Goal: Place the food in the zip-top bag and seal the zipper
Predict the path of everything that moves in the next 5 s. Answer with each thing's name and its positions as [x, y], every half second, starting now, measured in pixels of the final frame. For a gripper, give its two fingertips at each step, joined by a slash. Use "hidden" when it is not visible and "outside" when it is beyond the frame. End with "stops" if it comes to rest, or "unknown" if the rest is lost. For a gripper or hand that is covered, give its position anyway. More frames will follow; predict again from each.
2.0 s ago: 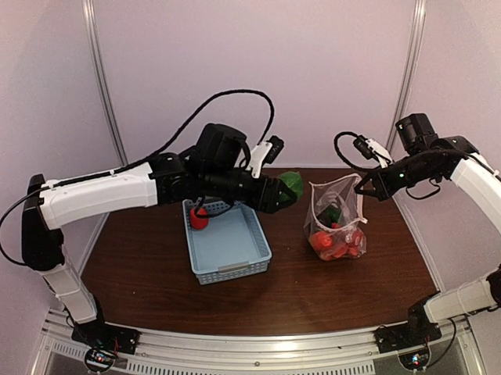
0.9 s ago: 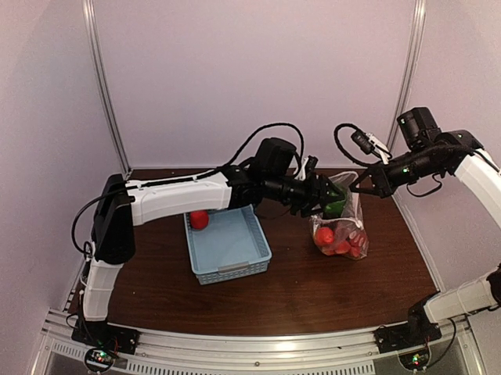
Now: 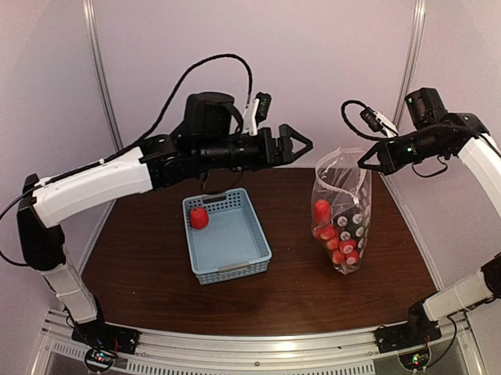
clear zip-top bag: [342, 206] [338, 213] [339, 216] [340, 217] [340, 218] [340, 218] [340, 217] [340, 213] [339, 213] [337, 215] [337, 220]
green toy pepper: [354, 223] [340, 204] [340, 206] [339, 209] [339, 209] [339, 209] [339, 210] [341, 214] [342, 220] [337, 215] [335, 216]
red toy apple: [199, 218] [199, 218] [199, 218] [199, 218] [199, 218] [214, 213] [294, 187] [336, 201] [329, 207] [324, 221] [324, 231]
orange toy mango: [322, 213] [327, 231] [331, 236] [333, 238] [333, 238] [333, 238] [333, 238] [333, 238] [325, 236] [326, 240] [329, 246]
red-yellow toy lychee bunch: [341, 247] [352, 233] [350, 233] [350, 233] [350, 234] [350, 234] [350, 234] [350, 236] [349, 240] [349, 244] [351, 247]
dark purple toy eggplant: [341, 223] [328, 212] [328, 218] [329, 222] [329, 223] [329, 223] [329, 223] [329, 222] [329, 223] stops
robot's left gripper: [284, 154]/[311, 146] [200, 205]/[225, 208] [196, 203]/[220, 210] [193, 206]/[214, 215] [193, 212]/[208, 220] [200, 204]/[216, 211] [287, 176]/[301, 184] [329, 196]/[343, 201] [323, 198]/[339, 200] [308, 178]/[335, 184] [292, 198]/[315, 206]
robot's right gripper: [361, 165]/[361, 165] [349, 197]/[349, 197] [351, 197]/[351, 197] [352, 197]/[352, 197] [351, 198]/[351, 198] [351, 199]/[351, 199] [351, 198]/[351, 198] [350, 185]/[350, 185] [350, 185]/[350, 185] [351, 184]/[351, 184] [350, 192]/[350, 192]

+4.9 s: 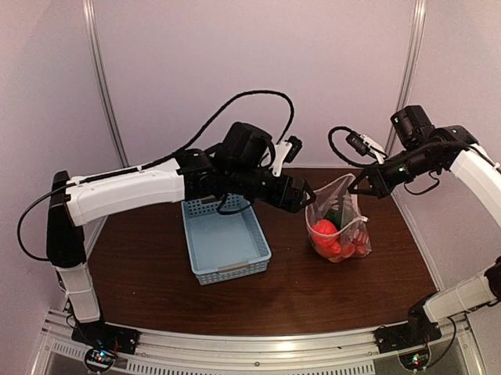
clear zip-top bag: [337, 220] [337, 216] [320, 234] [319, 231] [319, 228] [318, 227] [321, 224] [350, 216] [359, 240] [339, 228] [331, 242]
green toy pepper: [335, 216] [335, 213] hidden hidden hidden hidden hidden hidden [377, 257] hidden hidden
red toy apple: [324, 232] [323, 227] [309, 244] [311, 240] [314, 236] [314, 234] [318, 232] [348, 219] [366, 237] [335, 226] [319, 248]
orange toy mango: [330, 247] [327, 243] [316, 265] [317, 262] [318, 258] [318, 256] [322, 254] [350, 238] [352, 249] [335, 242] [340, 266]
red-yellow toy lychee bunch: [351, 247] [349, 245] [314, 276] [313, 274] [314, 271] [315, 271] [320, 268] [361, 259] [363, 279] [347, 265] [353, 274]
dark purple toy eggplant: [329, 227] [329, 224] [289, 250] [289, 248] [290, 245] [291, 244] [295, 242] [330, 242] [347, 256] [315, 249] [315, 275]
robot's left gripper: [290, 190]/[315, 199] [315, 205]/[315, 205] [313, 206]/[313, 206] [317, 199]/[317, 199] [316, 196]/[316, 196] [314, 195]/[314, 195] [313, 194]/[313, 194] [286, 155]/[303, 153] [341, 179]/[351, 198] [360, 161]/[367, 185] [361, 176]/[367, 194]
robot's right gripper: [351, 191]/[351, 191] [354, 185]/[354, 185] [365, 185]/[370, 179] [371, 228]/[377, 215] [359, 220]/[361, 215] [357, 223]/[359, 216] [360, 218]/[360, 218] [384, 190]/[384, 190] [382, 201]/[382, 201] [378, 191]/[378, 191] [372, 206]/[372, 206]

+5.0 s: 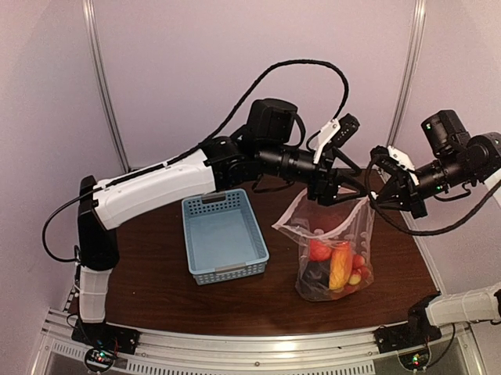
clear zip-top bag: [331, 242] [329, 246] [327, 247] [328, 244] [331, 236] [339, 227] [342, 224] [340, 218] [336, 219] [335, 248] [336, 271]
red toy apple: [319, 248] [318, 249] [317, 250] [317, 247] [319, 241] [326, 232] [329, 228] [328, 223] [325, 216] [327, 247] [329, 288]
orange toy mango: [341, 266] [340, 268] [340, 267] [340, 262] [340, 251] [349, 238] [352, 234] [350, 228] [345, 227] [348, 258] [352, 284]
red-yellow toy lychee bunch: [353, 274] [353, 277] [352, 277] [352, 273] [352, 266] [359, 251] [362, 246] [358, 244] [351, 238] [350, 246] [352, 255]
dark purple toy eggplant: [315, 275] [314, 277] [313, 277] [314, 274] [316, 267] [328, 257] [332, 253] [328, 247] [320, 240] [316, 246] [314, 250]
robot's left gripper: [360, 174]/[367, 193] [364, 190]/[368, 199] [367, 194]/[369, 200] [368, 195]/[369, 196] [352, 187]/[352, 188] [317, 197]/[318, 199] [300, 205]/[301, 207] [290, 203]/[291, 205] [302, 175]/[303, 176] [298, 225]/[301, 233] [262, 165]/[286, 181]
robot's right gripper: [372, 205]/[372, 205] [369, 209]/[369, 209] [366, 210]/[366, 210] [367, 205]/[367, 205] [376, 191]/[376, 191] [387, 179]/[387, 179] [387, 176]/[387, 176] [385, 173]/[385, 173] [377, 159]/[377, 159] [392, 232]/[402, 197] [382, 182]/[406, 169]

